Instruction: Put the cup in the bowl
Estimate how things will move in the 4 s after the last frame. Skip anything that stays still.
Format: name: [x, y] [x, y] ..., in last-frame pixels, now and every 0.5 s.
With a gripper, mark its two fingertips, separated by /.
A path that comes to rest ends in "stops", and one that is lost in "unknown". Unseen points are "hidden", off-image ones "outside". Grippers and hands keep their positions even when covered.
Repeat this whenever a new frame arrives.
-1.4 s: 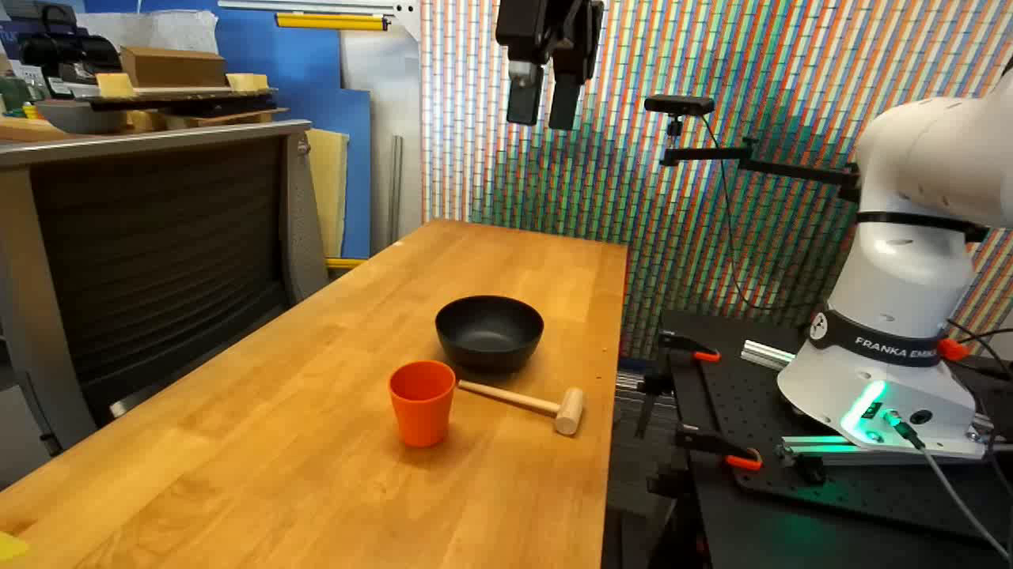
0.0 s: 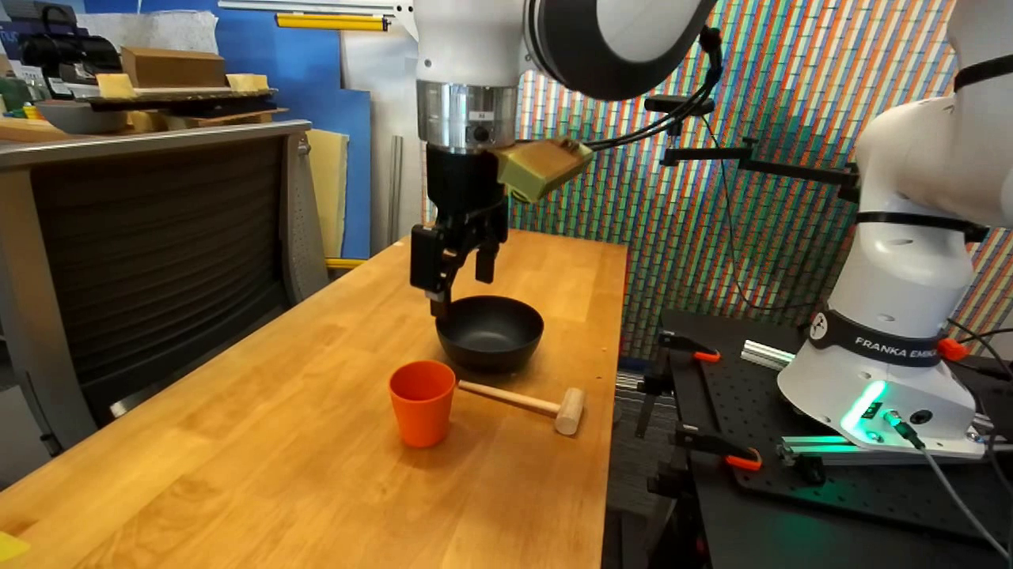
orange plastic cup: [423, 403] [423, 403] [423, 403] [428, 392] [448, 330] [468, 268] [475, 280] [480, 309] [484, 338]
gripper: [481, 280]/[442, 314] [465, 327]/[429, 368] [455, 370]/[435, 397] [435, 386]/[433, 389] [414, 282]/[411, 284] [476, 235]/[474, 236] [503, 297]/[500, 298] [485, 326]/[468, 328] [486, 312]/[439, 322]

